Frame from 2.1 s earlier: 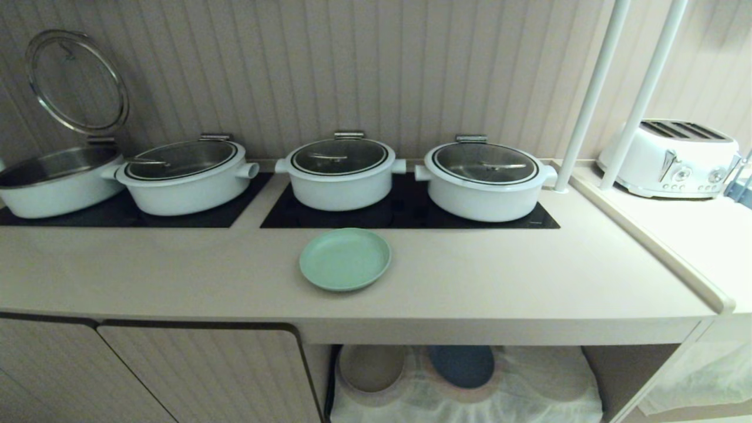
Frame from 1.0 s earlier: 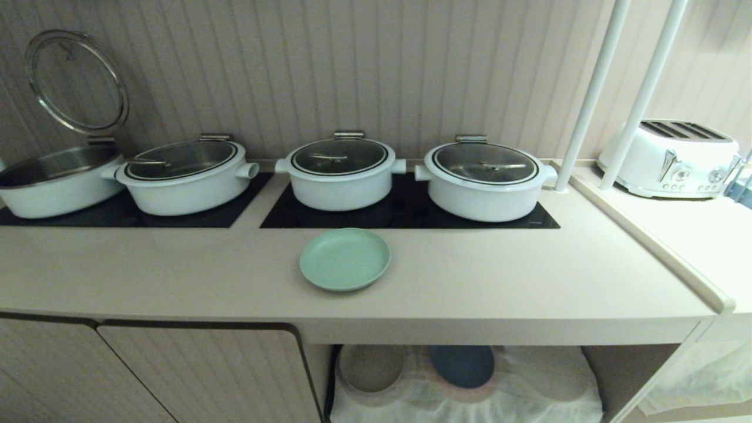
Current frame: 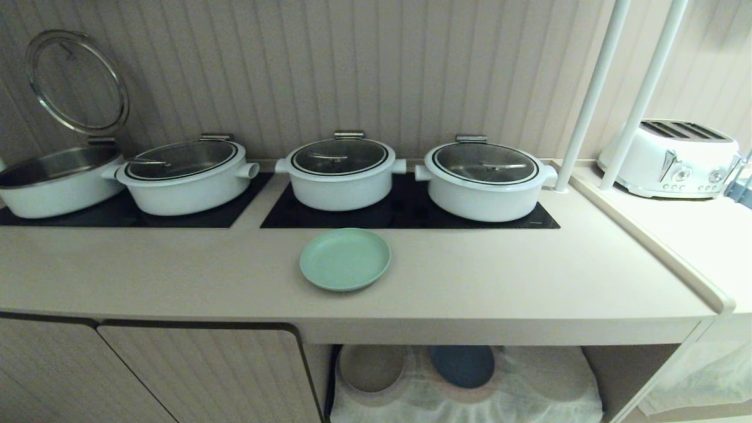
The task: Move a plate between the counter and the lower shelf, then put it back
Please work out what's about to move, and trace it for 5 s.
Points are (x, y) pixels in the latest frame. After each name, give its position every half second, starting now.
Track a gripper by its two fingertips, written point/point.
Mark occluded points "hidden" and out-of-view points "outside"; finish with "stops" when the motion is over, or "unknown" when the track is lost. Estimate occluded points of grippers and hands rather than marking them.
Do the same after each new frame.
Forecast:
robot's left gripper: outside (6, 414)/(9, 415) (50, 304)/(52, 304) (154, 261)/(156, 261) (223, 240)/(225, 239) (267, 243)/(268, 242) (289, 254)/(292, 253) (280, 245)/(311, 237) (279, 251)/(318, 242) (280, 258)/(322, 248) (279, 262)/(322, 254)

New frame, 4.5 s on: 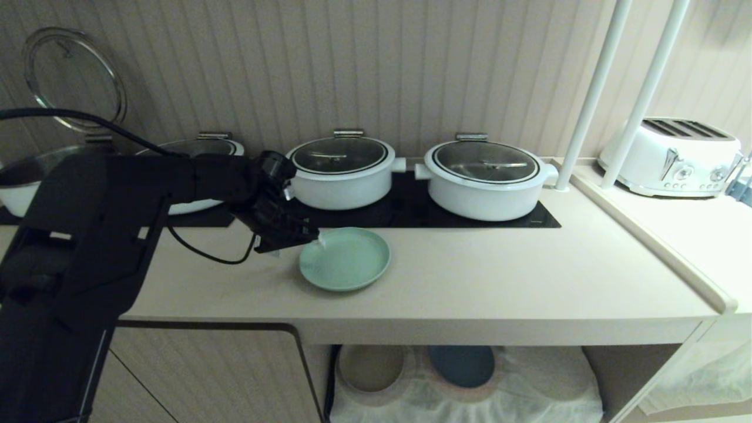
green plate: (344, 260) (344, 260) (344, 260) (344, 260) (343, 261) (342, 263) (335, 262) (325, 252) (299, 280) (267, 325) (224, 373)
robot's left gripper: (281, 257)/(323, 248) (279, 262)/(322, 254) (277, 268)/(321, 260) (278, 270)/(322, 262) (290, 268)/(313, 264) (298, 263)/(299, 263) (289, 263)/(290, 262) (275, 259)/(276, 259) (241, 286)/(243, 285) (196, 337)/(198, 336) (134, 403)/(137, 401)

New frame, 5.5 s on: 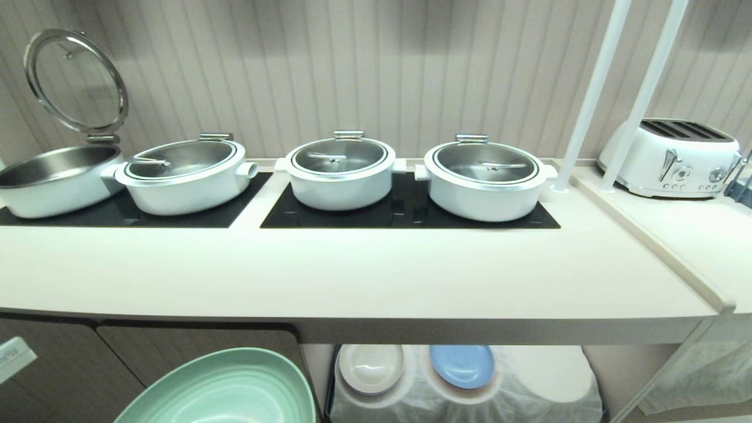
green plate: (216, 402) (216, 409) (215, 415) (215, 415) (215, 415) (217, 415) (220, 416) stops

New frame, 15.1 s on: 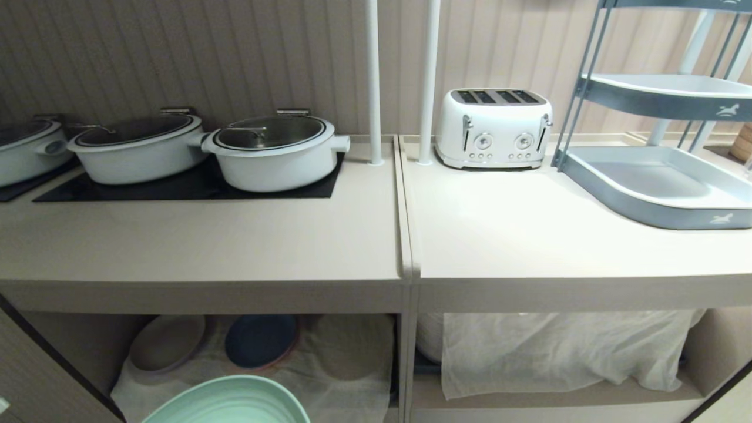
green plate: (228, 408) (229, 409) (230, 409) (231, 410) (231, 409) (231, 408) (233, 405) (251, 397) (270, 386) (295, 355) (321, 323)
robot's left gripper: outside outside outside outside outside outside outside outside (190, 409)/(192, 408) (237, 361)/(239, 360) (263, 340)/(264, 339)

